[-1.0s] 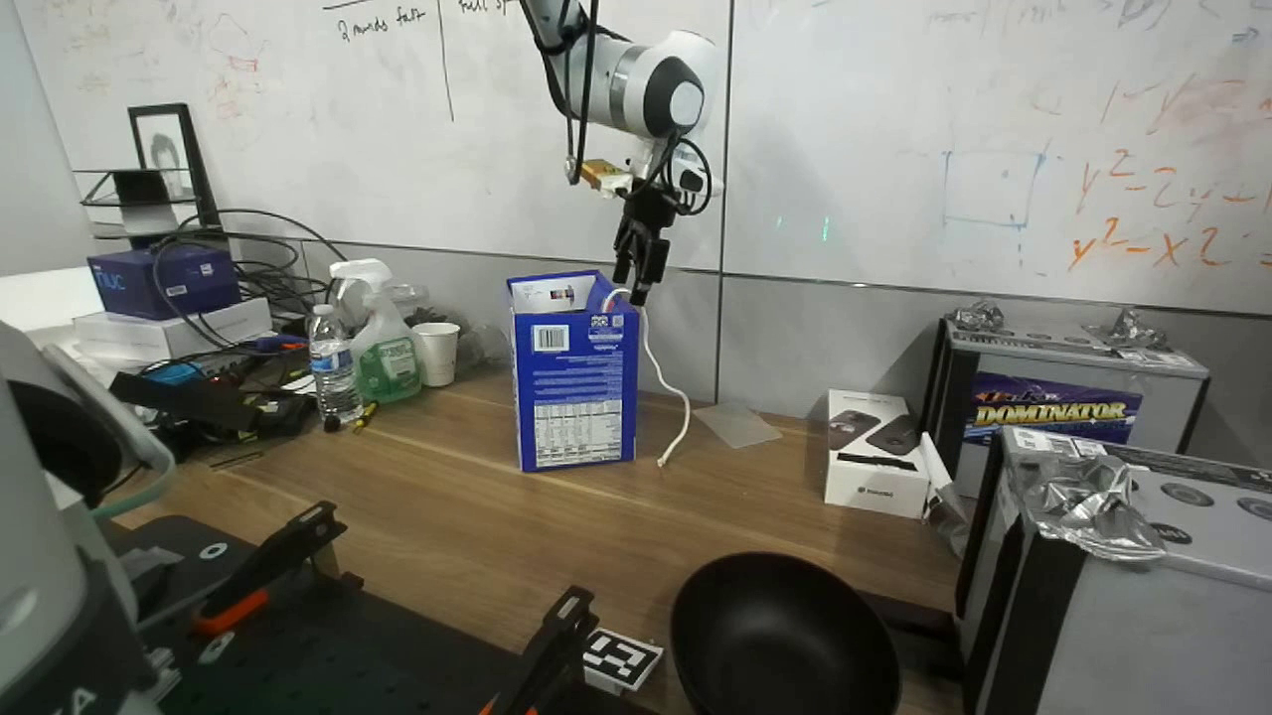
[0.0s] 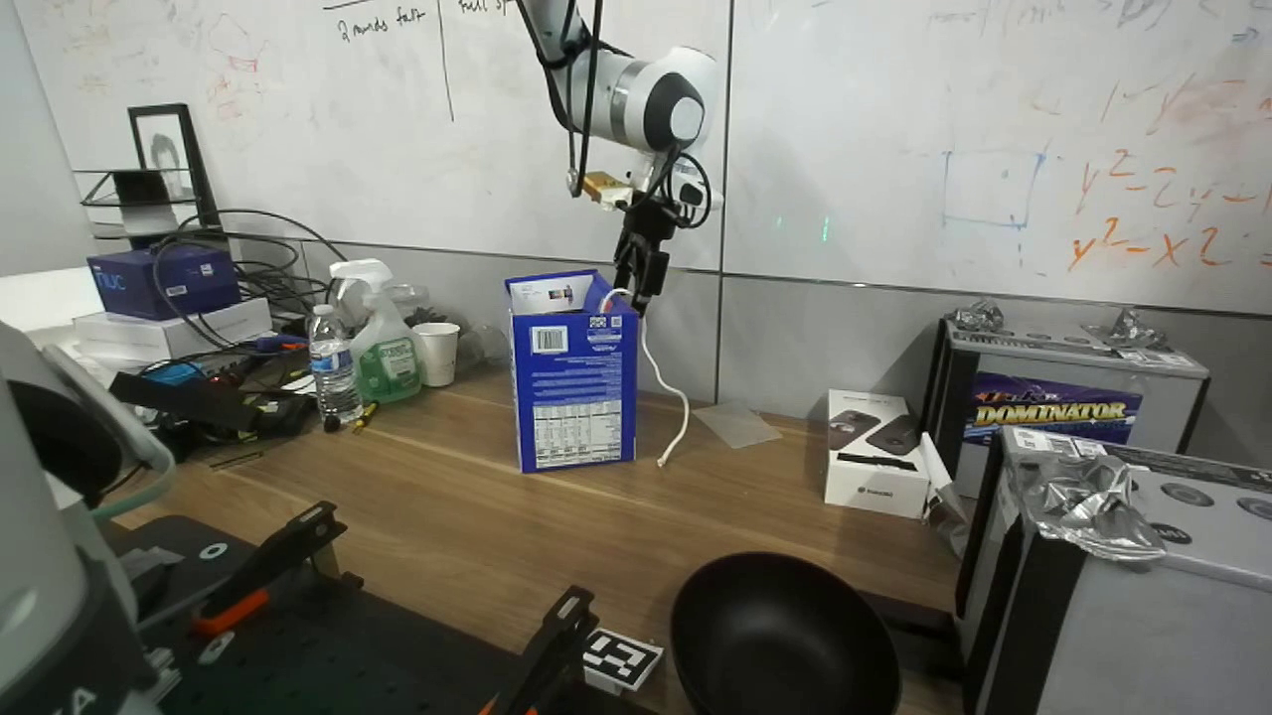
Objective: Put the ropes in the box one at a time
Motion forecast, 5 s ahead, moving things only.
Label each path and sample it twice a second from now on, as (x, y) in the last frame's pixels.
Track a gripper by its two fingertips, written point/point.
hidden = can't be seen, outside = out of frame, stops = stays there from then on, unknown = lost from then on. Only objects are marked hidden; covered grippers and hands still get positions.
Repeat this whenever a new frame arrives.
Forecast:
white rope: (648, 363) (648, 363) (644, 362) (639, 353) (620, 312) (594, 257) (591, 236) (588, 216) (584, 195) (572, 190) (564, 198)
gripper: (636, 316)/(619, 296) (637, 316)/(622, 298) (634, 317)/(628, 309) (633, 309)/(632, 308) (622, 267)/(621, 267) (590, 195)/(589, 195) (577, 144)/(576, 143) (578, 133)/(577, 133) (574, 109)/(573, 109) (556, 92)/(555, 92) (555, 105)/(554, 105)

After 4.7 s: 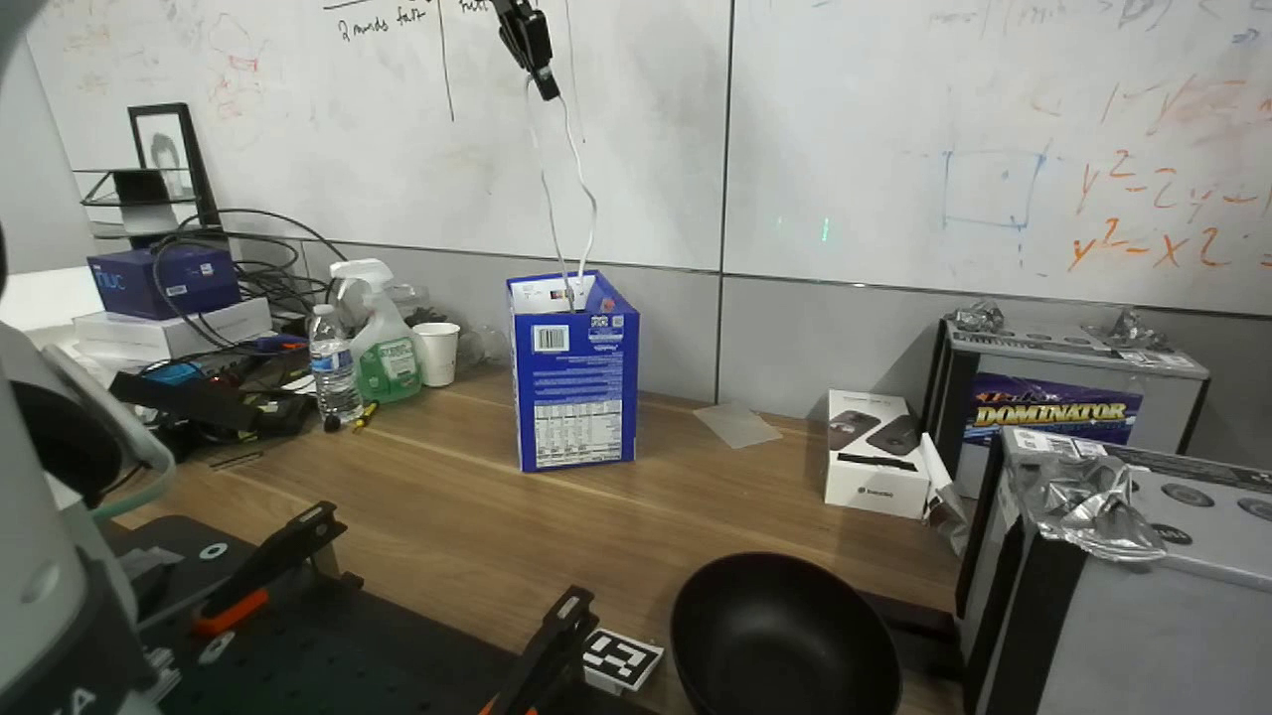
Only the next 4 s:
gripper: (553, 97)/(552, 97) (555, 113)/(554, 113) (555, 122)/(546, 123) (561, 118)/(538, 130) (571, 114)/(520, 136) (563, 52)/(486, 85) outside/(450, 8) outside/(442, 15) unknown

